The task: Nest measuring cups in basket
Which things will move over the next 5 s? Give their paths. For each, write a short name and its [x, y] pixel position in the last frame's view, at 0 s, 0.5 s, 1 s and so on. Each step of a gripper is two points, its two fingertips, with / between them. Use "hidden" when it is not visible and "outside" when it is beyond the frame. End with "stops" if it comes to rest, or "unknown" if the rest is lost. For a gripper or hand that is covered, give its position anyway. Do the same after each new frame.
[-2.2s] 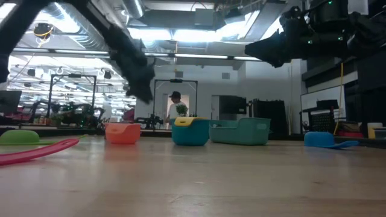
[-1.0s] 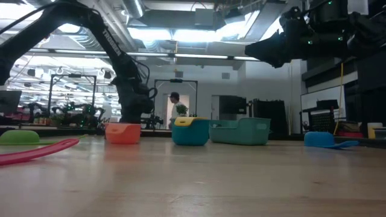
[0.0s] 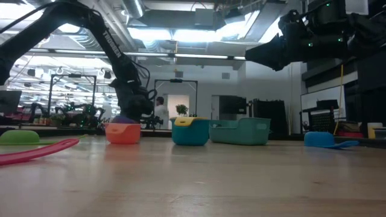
purple measuring cup: [124, 124] [132, 119] [141, 114] [169, 90] [189, 57] [190, 60] [196, 82] [197, 94] [197, 98] [196, 107] [196, 123]
robot's left gripper: [137, 135]/[138, 133] [138, 134]/[138, 134] [155, 115]/[155, 115] [190, 82]/[190, 82] [214, 30]/[214, 30] [221, 37]/[221, 37] [226, 58]/[226, 58] [225, 73]/[225, 74] [224, 76]/[223, 78] [223, 76]/[221, 80] [226, 71]/[222, 77]
robot's right gripper: [246, 53]/[245, 57] [246, 53]/[245, 57] [246, 53]/[245, 57] [246, 55]/[246, 59] [248, 64]/[248, 71] [250, 61]/[250, 72] stops

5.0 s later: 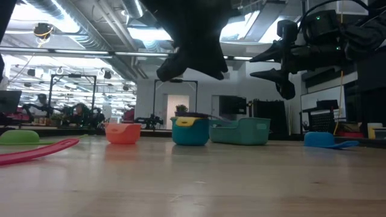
robot's left gripper: [226, 71]/[222, 77] [227, 64]/[225, 69] [173, 70]/[172, 70] [159, 103]/[158, 102] [162, 118]/[162, 118] [168, 116]/[168, 116] [167, 126]/[167, 126] [182, 122]/[182, 122] [177, 122]/[177, 122] [165, 85]/[165, 84] [160, 53]/[160, 53]
robot's right gripper: [250, 61]/[251, 74] [250, 61]/[251, 74] [245, 40]/[243, 54] [230, 75]/[234, 81] [228, 112]/[232, 113] [222, 122]/[226, 123] [217, 116]/[221, 118] [210, 118]/[215, 120] [204, 108]/[209, 112] [206, 77]/[210, 82] [224, 72]/[227, 77]

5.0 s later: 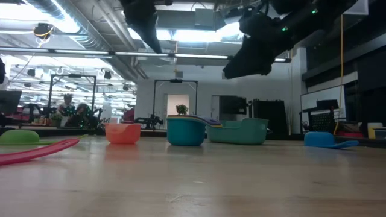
orange measuring cup: [123, 133] [123, 133] [123, 133] [123, 133] [123, 133] [122, 133] [124, 131] [141, 109] [164, 83] [180, 90] [195, 98]
robot's left gripper: [160, 53]/[160, 53] [141, 72]/[140, 71] [143, 100]/[139, 99] [142, 113]/[138, 113] [141, 120]/[137, 121] [136, 127]/[132, 128] [131, 136]/[128, 136] [143, 118]/[143, 118] [183, 62]/[183, 62] [208, 59]/[208, 59] [200, 100]/[200, 100]
robot's right gripper: [224, 72]/[227, 77] [238, 60]/[239, 65] [238, 60]/[239, 66] [238, 60]/[239, 66] [238, 60]/[239, 66] [238, 60]/[239, 66] [237, 59]/[238, 65] [237, 59]/[238, 65] [252, 52]/[252, 59] [262, 49]/[261, 55] [262, 49]/[261, 56]

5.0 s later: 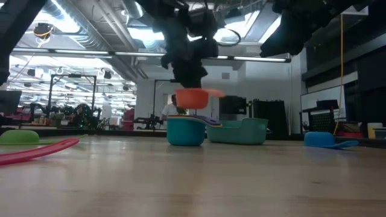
orange measuring cup: [195, 98] [192, 108] [192, 118] [192, 122] stops
blue measuring cup: [326, 140] [326, 140] [326, 140] [326, 140] [326, 140] [326, 140] [326, 140] [325, 140] [322, 139] [320, 137] [303, 128]
robot's left gripper: [200, 100]/[200, 100] [196, 108]/[196, 108] [193, 109]/[191, 109] [196, 96]/[193, 96] [183, 65]/[181, 63] [177, 85]/[175, 83] [181, 81]/[179, 79] stops
robot's right gripper: [262, 49]/[261, 56] [262, 50]/[261, 56] [262, 50]/[262, 56] [274, 63]/[274, 69] [328, 90]/[324, 95] [372, 128]/[361, 128] [361, 139]/[352, 136] [359, 149]/[351, 143] [354, 150]/[347, 143] [344, 146]/[343, 145] [325, 131]/[325, 131]

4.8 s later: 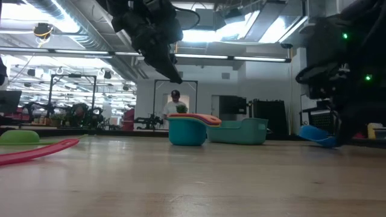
blue measuring cup: [318, 136] [287, 120] [260, 85] [230, 45] [214, 23] [203, 10] [196, 6] [193, 5] [191, 4] stops
green plastic basket: [238, 131] [232, 131] [229, 131] stops
robot's left gripper: [181, 81]/[179, 79] [181, 82]/[178, 79] [181, 82]/[178, 79] [188, 72]/[188, 70] [175, 34]/[175, 31] [164, 12]/[165, 9] [172, 8]/[173, 4] [175, 4]/outside outside [182, 10]/[183, 6] [183, 11]/[184, 8]
robot's right gripper: [342, 144]/[341, 143] [310, 109]/[310, 109] [289, 65]/[289, 66] [247, 28]/[248, 29] [220, 14]/[220, 14] [221, 5]/[222, 6] [216, 6]/[217, 7] [216, 3]/[216, 4] [216, 1]/[216, 2] [212, 0]/[212, 1] outside/[212, 1]

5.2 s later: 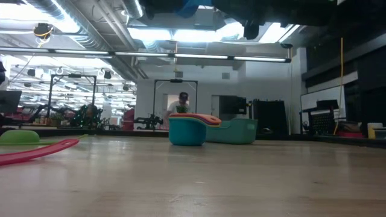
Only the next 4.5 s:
blue measuring cup: [191, 4] [189, 4] [188, 5] [194, 8] [197, 53] [193, 95] [191, 108] [190, 114] [189, 119] [189, 119]
robot's left gripper: [184, 10]/[185, 9] [184, 10]/[184, 9] [182, 14]/[182, 12] [187, 12]/[187, 10] [193, 65]/[194, 64] [185, 105]/[187, 103] [180, 113]/[182, 111] [180, 114]/[183, 110] [177, 101]/[180, 96] [178, 91]/[179, 84]
robot's right gripper: outside/[212, 0] outside/[212, 2] [221, 8]/[220, 18] [239, 48]/[238, 53] [238, 53]/[237, 58] [240, 58]/[239, 62] [240, 58]/[239, 62] [240, 58]/[239, 62] [241, 59]/[240, 64] [246, 52]/[241, 59]

